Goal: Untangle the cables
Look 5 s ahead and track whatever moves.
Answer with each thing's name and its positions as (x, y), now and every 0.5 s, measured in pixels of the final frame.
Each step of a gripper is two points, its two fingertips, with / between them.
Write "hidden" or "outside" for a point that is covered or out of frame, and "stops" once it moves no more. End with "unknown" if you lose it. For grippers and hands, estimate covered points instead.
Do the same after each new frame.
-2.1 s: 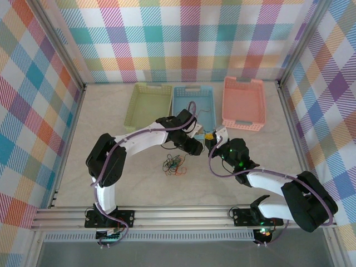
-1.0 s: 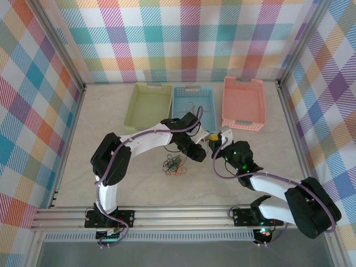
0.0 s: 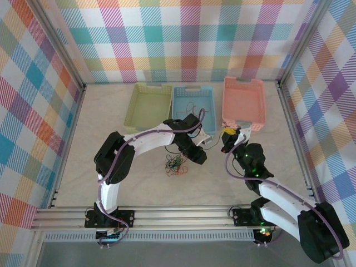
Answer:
black cable: (201, 148) (203, 148) (204, 147) (206, 146) (209, 145) (211, 144) (205, 146) (193, 150) (189, 153) stops
robot's left gripper: (201, 161)/(204, 163) (200, 163)/(202, 164) (196, 162)/(202, 166) (189, 151)/(199, 158) (189, 161)/(189, 161) (183, 160)/(184, 160) (182, 159)/(182, 159) (183, 158)/(183, 158) (183, 156)/(183, 156) (183, 156)/(183, 156) (183, 157)/(186, 158)
robot's right gripper: (225, 129)/(225, 129) (233, 126)/(234, 126) (233, 128)/(233, 128) (232, 127)/(233, 127) (237, 127)/(237, 126) (251, 128)/(251, 128) (244, 127)/(252, 129) (216, 132)/(223, 129) (189, 152)/(193, 143) (189, 151)/(191, 146) (193, 143)/(193, 142)

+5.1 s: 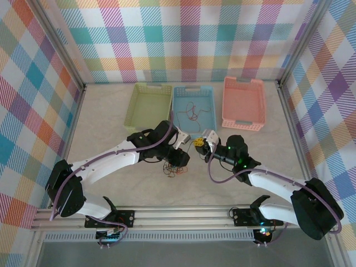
black cable: (190, 152) (191, 150) (190, 148) (192, 146) (195, 144) (199, 142) (207, 138) (217, 135) (229, 133) (228, 132) (223, 126)
black cable: (170, 167) (170, 167) (170, 166) (171, 166) (168, 164) (165, 163) stops
robot's left gripper: (182, 157)/(187, 160) (185, 153)/(194, 159) (186, 150)/(190, 152) (183, 147)/(186, 149) (180, 145)/(183, 145) (175, 145)/(177, 145) (173, 147)/(175, 148) (172, 147)/(173, 147) (170, 148)/(171, 148) (169, 148)/(172, 148) (162, 143)/(170, 143)
robot's right gripper: (193, 142)/(194, 142) (194, 141)/(194, 140) (198, 138)/(198, 138) (202, 140)/(203, 139) (206, 141)/(206, 141) (215, 139)/(215, 138) (228, 133)/(229, 132) (240, 128)/(241, 128) (248, 128)/(249, 127) (242, 128)/(242, 128) (233, 110)/(233, 110)

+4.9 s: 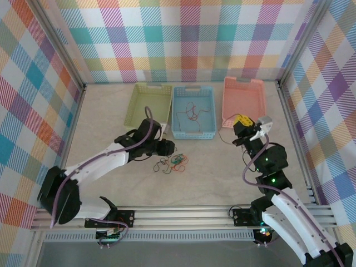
black cable: (228, 131) (201, 108) (178, 106) (154, 104) (152, 107) stops
robot's left gripper: (166, 146)/(172, 147) (143, 142)/(153, 142) (136, 142)/(147, 141) (131, 141)/(144, 140) (132, 142)/(144, 140) (135, 144)/(148, 143) (141, 146)/(154, 145) stops
robot's right gripper: (237, 116)/(237, 115) (210, 83)/(211, 83) (171, 71)/(171, 70) (149, 82)/(150, 82) (149, 95)/(156, 94) (172, 108)/(178, 102) (179, 148)/(182, 141) (167, 159)/(170, 152) (164, 158)/(167, 152) (165, 158)/(166, 155) (167, 155)/(167, 155)

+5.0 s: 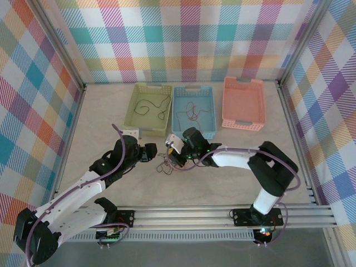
black cable: (165, 164) (171, 160) (175, 157) (176, 157) (176, 156) (176, 155) (177, 155) stops
robot's left gripper: (141, 146)/(154, 145) (149, 143)/(161, 145) (162, 145)/(173, 149) (167, 146)/(177, 151) (171, 144)/(180, 148) (170, 143)/(179, 147) (168, 141)/(178, 145) (169, 148)/(178, 152) (177, 155)/(183, 158) (181, 153)/(186, 156) (185, 152)/(188, 153)
robot's right gripper: (167, 155)/(167, 155) (174, 150)/(174, 150) (180, 145)/(180, 145) (181, 144)/(181, 144) (181, 144)/(182, 143) (181, 145)/(181, 145) (181, 147)/(181, 147) (182, 145)/(182, 145) stops

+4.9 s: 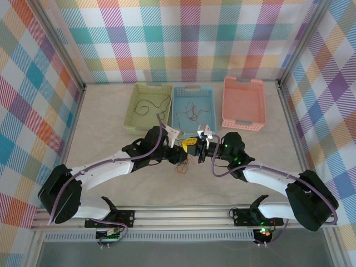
black cable: (179, 156) (181, 154) (189, 149) (190, 148) (193, 147) (199, 148) (204, 148) (204, 148) (204, 148) (202, 149) (200, 151)
green cable: (180, 161) (181, 159) (196, 166) stops
orange cable: (184, 165) (184, 164) (186, 168) (184, 168) (185, 167) (189, 167) (192, 166) stops
robot's left gripper: (184, 152)/(189, 153) (183, 155)/(186, 157) (180, 157)/(184, 158) (172, 158)/(176, 159) (161, 154)/(169, 156) (169, 154)/(179, 158) (183, 147)/(193, 151) (195, 146)/(204, 152) (202, 145)/(209, 150) (207, 146)/(207, 146) (200, 141)/(200, 141)
robot's right gripper: (182, 144)/(182, 143) (186, 141)/(187, 140) (201, 134)/(201, 134) (206, 129)/(206, 129) (215, 126)/(215, 126) (217, 127)/(217, 127) (213, 130)/(214, 130) (212, 130)/(212, 130) (212, 130)/(212, 130) (211, 131)/(211, 131) (212, 131)/(221, 126)

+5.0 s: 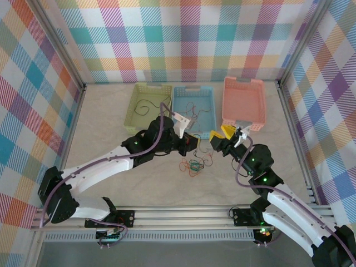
black cable: (200, 151) (190, 141) (192, 136) (171, 120) (150, 103) (149, 105) (153, 110) (156, 113) stops
robot's left gripper: (200, 141)/(200, 141) (195, 122)/(195, 122) (194, 115)/(194, 115) (186, 108)/(186, 108) (151, 72)/(151, 72) (151, 80)/(151, 80) (148, 101)/(152, 100) (140, 97)/(151, 93) (164, 138)/(173, 137) (169, 145)/(177, 144) (171, 145)/(178, 144)
robot's right gripper: (212, 131)/(221, 126) (211, 133)/(223, 129) (198, 140)/(206, 133) stops

